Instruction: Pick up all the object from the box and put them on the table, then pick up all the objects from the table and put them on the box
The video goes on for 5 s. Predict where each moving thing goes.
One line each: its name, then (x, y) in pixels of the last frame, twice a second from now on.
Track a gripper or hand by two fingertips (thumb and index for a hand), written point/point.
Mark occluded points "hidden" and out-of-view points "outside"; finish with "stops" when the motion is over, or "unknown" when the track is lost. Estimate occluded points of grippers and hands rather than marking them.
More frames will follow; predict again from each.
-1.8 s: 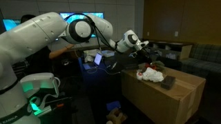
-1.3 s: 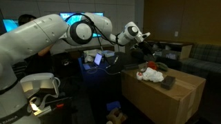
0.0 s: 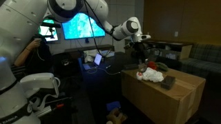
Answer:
white plastic bag: (151, 75) (151, 75) (149, 75) (148, 74) (135, 83) (120, 94) (104, 105) (98, 111) stops
operator's hand: (37, 40)/(41, 41) (42, 46)/(45, 47) (39, 44)/(42, 45) (35, 41)/(39, 42) (35, 43)/(38, 44) (35, 47)/(39, 48) (35, 51)/(39, 51) (35, 53)/(40, 53) (31, 57)/(35, 58) (29, 62)/(33, 63) (28, 64)/(32, 65)
gripper: (147, 64)/(142, 64) (141, 75)/(135, 71) (137, 80)/(133, 77) (135, 78)/(134, 78) (130, 76)/(129, 75) (121, 77)/(121, 76) (113, 83)/(113, 82) (113, 91)/(112, 90) (111, 97)/(108, 91) (109, 105)/(106, 96) (110, 111)/(109, 102)

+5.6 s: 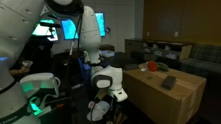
brown plush animal: (116, 117) (117, 117) (117, 117) (118, 118) (120, 119) (121, 119) (122, 120) (123, 120) (124, 116) (127, 103) (133, 80)
operator's hand: (27, 67)/(30, 68) (27, 68)/(31, 70) (27, 70)/(31, 71) (28, 70)/(31, 72) (28, 71)/(32, 72) (28, 71)/(32, 72) (28, 67)/(32, 68) (28, 59)/(31, 61) (27, 51)/(31, 52) (29, 42)/(33, 44) (39, 35)/(43, 35)
gripper: (112, 120)/(115, 110) (108, 123)/(112, 113) outside/(114, 117) outside/(118, 119) outside/(122, 117) outside/(120, 117) outside/(119, 122) outside (122, 118)/(123, 116) (122, 102)/(123, 102) (128, 81)/(128, 80)

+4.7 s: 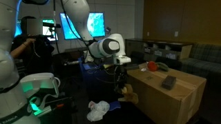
brown plush animal: (128, 94) (136, 69) (144, 62) (151, 67) (152, 69) (153, 71) stops
operator's hand: (31, 39)/(36, 40) (45, 33)/(49, 33) (57, 39)/(61, 40) (61, 43)/(65, 44) (57, 40)/(61, 41) (53, 39)/(58, 39) (51, 41)/(55, 42) (48, 43)/(53, 44) (46, 44)/(50, 46) (43, 45)/(47, 47) (43, 47)/(47, 48)
gripper: (124, 94)/(125, 93) (132, 70)/(132, 69) (137, 62)/(137, 62) (145, 68)/(145, 67) (149, 71)/(148, 70) (151, 66)/(147, 64) (158, 65)/(152, 63) (167, 71)/(158, 69) (172, 78)/(161, 76) (175, 81)/(162, 79) (176, 86)/(162, 83)

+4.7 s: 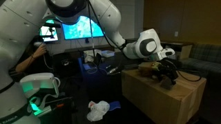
dark grey block: (168, 83) (169, 84) (171, 84) (170, 83) (168, 84) (159, 83) (138, 82) (121, 85) (123, 91) (126, 97) (129, 107)
operator's hand: (42, 46)/(46, 48) (43, 47)/(47, 49) (42, 46)/(46, 47) (39, 43)/(43, 45) (33, 41)/(37, 42) (28, 41)/(32, 42) (28, 43)/(32, 44) (34, 48)/(38, 49) (39, 54)/(43, 55) (43, 59)/(47, 60) (42, 59)/(46, 60)
gripper: (175, 84)/(162, 81) (177, 87)/(163, 84) (175, 87)/(166, 85) (173, 86)/(165, 85) (169, 86)/(161, 85) (159, 85)/(153, 85) (135, 83)/(132, 83) (117, 85)/(115, 85) (117, 91)/(115, 89) (123, 98)/(120, 95) (128, 105)/(124, 101)

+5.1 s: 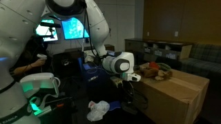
dark grey block: (129, 108) (128, 115) stops
operator's hand: (41, 59)/(46, 60) (39, 56)/(43, 57) (39, 56)/(43, 58) (40, 60)/(44, 60) (41, 63)/(45, 63) (42, 65)/(46, 65) (42, 65)/(46, 65) (42, 64)/(46, 64) (41, 64)/(46, 64) (42, 66)/(47, 66) (42, 67)/(47, 67)
gripper: (128, 106)/(124, 101) (129, 104)/(124, 98) (124, 100)/(118, 94) (116, 97)/(111, 91) (113, 98)/(108, 92) (113, 102)/(107, 95) (113, 104)/(108, 98) (114, 106)/(109, 99) (116, 105)/(110, 98) (117, 106)/(111, 100) (117, 106)/(111, 100)

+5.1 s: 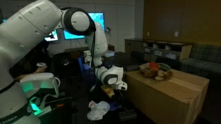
blue sponge: (115, 106) (115, 106) (115, 106) (116, 105) (117, 98) (119, 88) (122, 80) (131, 73) (145, 72) (158, 76) (171, 81)
operator's hand: (42, 67)/(47, 67) (43, 68)/(48, 68) (42, 66)/(47, 66) (41, 63)/(45, 63) (40, 55)/(44, 55) (35, 46)/(39, 47) (35, 40)/(39, 41) (43, 41)/(47, 42) (51, 44)/(56, 45) (56, 45)/(60, 47) (60, 47)/(64, 48)
gripper: (117, 107)/(111, 100) (117, 109)/(111, 102) (117, 109)/(111, 102) (117, 108)/(113, 104) (117, 101)/(116, 100) (119, 93)/(118, 92) (122, 86)/(122, 86) (132, 78)/(131, 77) (148, 79)/(148, 79) (163, 85)/(163, 85) (174, 88)/(174, 88)

